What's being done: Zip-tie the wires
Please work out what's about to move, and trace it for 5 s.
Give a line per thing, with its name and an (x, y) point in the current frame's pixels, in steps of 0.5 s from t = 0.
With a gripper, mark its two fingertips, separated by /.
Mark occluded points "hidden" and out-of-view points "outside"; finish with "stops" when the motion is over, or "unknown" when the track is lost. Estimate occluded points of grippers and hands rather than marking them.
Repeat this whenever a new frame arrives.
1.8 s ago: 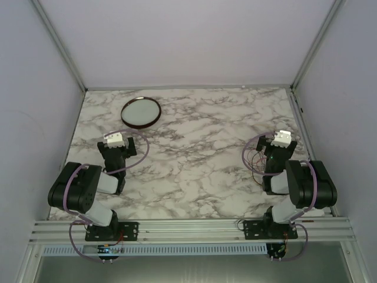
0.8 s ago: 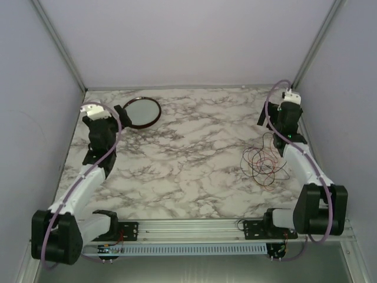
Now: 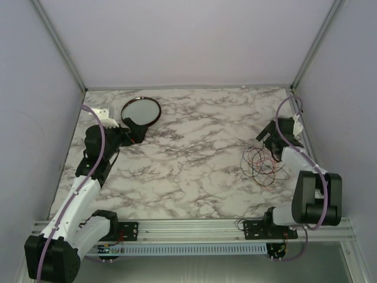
yellow wire: (264, 165) (266, 162) (266, 162) (266, 162) (266, 162) (264, 155) (258, 129) (254, 109) (258, 119) (256, 120) (254, 121)
red wire: (263, 163) (264, 162) (265, 162) (265, 162) (265, 162) (263, 158) (255, 145) (246, 133) stops
black wire: (262, 163) (264, 162) (264, 162) (264, 162) (264, 162) (264, 160) (255, 147) (241, 136) (241, 142) stops
dark purple wire: (261, 165) (263, 163) (263, 163) (263, 163) (263, 163) (263, 162) (260, 154) (255, 145) (259, 148) stops
robot's left gripper: (129, 129)/(146, 126) (131, 131)/(148, 129) (132, 132)/(149, 130) (133, 132)/(149, 130) (134, 133)/(150, 130) (135, 125)/(150, 123) (150, 106)/(161, 105) (175, 101)/(188, 106) (205, 87)/(218, 95) (228, 94)/(238, 101) (233, 100)/(233, 100)
robot's right gripper: (261, 138)/(276, 150) (266, 124)/(278, 137) (266, 125)/(277, 136) (276, 128)/(289, 137) (272, 145)/(277, 147) (273, 136)/(274, 136) (262, 91)/(263, 91) (269, 83)/(270, 83) (259, 96)/(259, 95) (257, 99)/(257, 99) (257, 101)/(257, 101)

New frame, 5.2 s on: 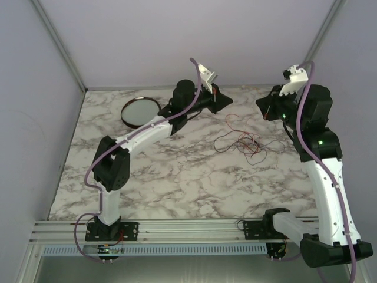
yellow wire: (253, 121) (243, 103) (240, 102) (236, 100) (237, 88) (241, 101) (246, 97) (256, 92) (217, 127) (205, 146) (198, 153)
red wire: (245, 136) (244, 137) (243, 137) (242, 136) (246, 133) (254, 142) (260, 147) stops
black wire: (239, 143) (237, 143) (237, 143) (237, 143) (249, 139) (255, 154) (257, 157) stops
dark purple wire: (260, 149) (259, 150) (257, 150) (257, 150) (257, 140) (265, 145) (269, 146) stops
robot's left gripper: (232, 100)/(232, 100) (221, 67)/(221, 67) (216, 65)/(216, 65) (213, 66)/(213, 66) (197, 86)/(197, 86) (195, 99)/(196, 99) (178, 103)/(178, 103) (180, 99)/(180, 99) (145, 118)/(145, 118) (138, 143)/(138, 143) (127, 153)/(127, 153)
robot's right gripper: (256, 101)/(257, 101) (236, 121)/(254, 118) (234, 130)/(246, 127) (236, 131)/(237, 131) (269, 79)/(270, 79) (284, 103)/(284, 103) (318, 94)/(319, 94) (321, 83)/(322, 83) (272, 135)/(273, 135) (249, 150)/(250, 150) (230, 159)/(231, 159)

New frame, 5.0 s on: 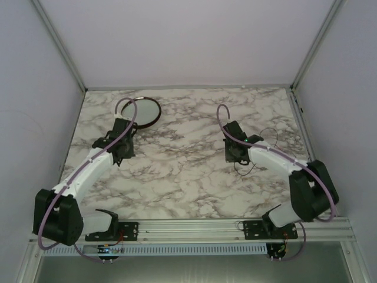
yellow wire: (197, 153) (197, 159) (197, 163) stops
red wire: (261, 147) (261, 147) (261, 147) (261, 147) (261, 147) (262, 148) (267, 148) (269, 148) (269, 148) (268, 144) (261, 113)
robot's left gripper: (127, 154)/(127, 154) (131, 164)/(131, 164) (132, 164)/(135, 164) (124, 153)/(141, 152) (134, 137)/(152, 136) (159, 120)/(175, 125) (207, 116)/(220, 124) (236, 119)/(246, 129) (250, 134)/(258, 143) (247, 128)/(247, 128) (230, 83)/(230, 83)
robot's right gripper: (230, 159)/(230, 159) (226, 160)/(231, 159) (222, 148)/(234, 147) (239, 137)/(251, 139) (244, 146)/(251, 147) (257, 135)/(257, 135) (263, 132)/(263, 132) (263, 125)/(264, 125) (262, 125)/(263, 125) (273, 127)/(274, 127) (282, 119)/(282, 119)

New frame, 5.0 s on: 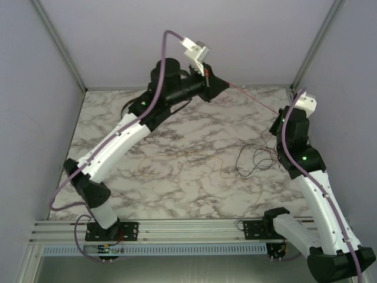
yellow wire: (197, 163) (194, 163) (187, 162) stops
red wire: (261, 111) (213, 109) (177, 126) (181, 130) (179, 121) (186, 94) (197, 94) (186, 116) (186, 118) (186, 111) (182, 100)
black wire: (257, 157) (239, 152) (202, 150) (197, 150) (202, 149) (231, 142) (260, 132) (243, 148) (234, 149) stops
dark purple wire: (270, 146) (254, 148) (226, 153) (220, 157) (222, 156) (235, 151) (264, 138) (258, 135) (253, 136) stops
robot's left gripper: (228, 83)/(228, 83) (153, 63)/(153, 63) (155, 73)/(155, 73) (158, 71)/(158, 71) (151, 60)/(151, 60) (122, 51)/(122, 51) (121, 65)/(121, 65) (118, 62)/(118, 62) (131, 63)/(132, 63) (132, 61)/(132, 61) (115, 56)/(115, 56)
robot's right gripper: (281, 119)/(282, 119) (289, 128)/(289, 128) (257, 127)/(270, 129) (208, 153)/(222, 148) (198, 154)/(202, 152) (240, 134)/(241, 134) (285, 122)/(286, 123) (290, 133)/(296, 135) (227, 131)/(244, 126) (192, 144)/(204, 131) (203, 130)/(212, 127)

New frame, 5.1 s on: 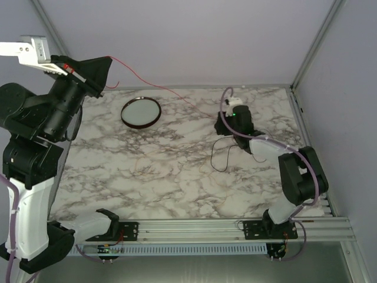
red wire: (181, 98) (180, 88) (158, 102) (150, 116) (158, 125) (171, 126) (180, 127) (185, 128) (186, 125) (190, 124) (203, 136)
black wire: (234, 149) (255, 140) (262, 146) stops
dark purple wire: (253, 136) (259, 130) (263, 130) stops
robot's left gripper: (109, 56)/(109, 56) (99, 55)/(99, 55) (89, 57)/(89, 57) (130, 65)/(130, 65) (143, 72)/(143, 72) (174, 71)/(174, 71) (192, 73)/(192, 73) (193, 67)/(193, 67) (191, 63)/(191, 63) (167, 65)/(167, 65) (169, 108)/(169, 108)
robot's right gripper: (215, 126)/(222, 124) (269, 125)/(276, 128) (277, 133)/(288, 139) (269, 119)/(287, 128) (245, 117)/(264, 121) (239, 119)/(260, 118) (218, 131)/(235, 120) (191, 151)/(204, 138) (188, 148)/(196, 142) (211, 126)/(211, 126) (240, 133)/(240, 133)

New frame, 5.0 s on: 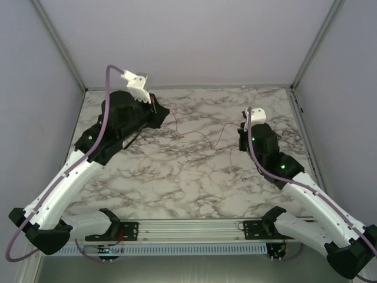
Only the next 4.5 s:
red wire: (203, 137) (194, 147) (186, 156) (185, 157) (186, 160) (187, 159) stops
black wire: (262, 146) (262, 146) (262, 146) (262, 146) (262, 146) (262, 146) (262, 146) (262, 146) (265, 143) (272, 146)
robot's left gripper: (169, 110)/(169, 110) (151, 135)/(151, 135) (142, 149)/(142, 149) (142, 150)/(142, 150) (136, 160)/(142, 157) (121, 141)/(135, 134) (123, 124)/(139, 119) (131, 120)/(146, 118) (140, 116)/(154, 116) (190, 104)/(203, 112)
robot's right gripper: (241, 132)/(241, 132) (236, 148)/(237, 148) (225, 147)/(225, 147) (224, 149)/(226, 148) (220, 148)/(231, 146) (222, 136)/(240, 135) (252, 140)/(269, 143) (271, 139)/(286, 144) (280, 138)/(280, 138) (295, 125)/(295, 125)

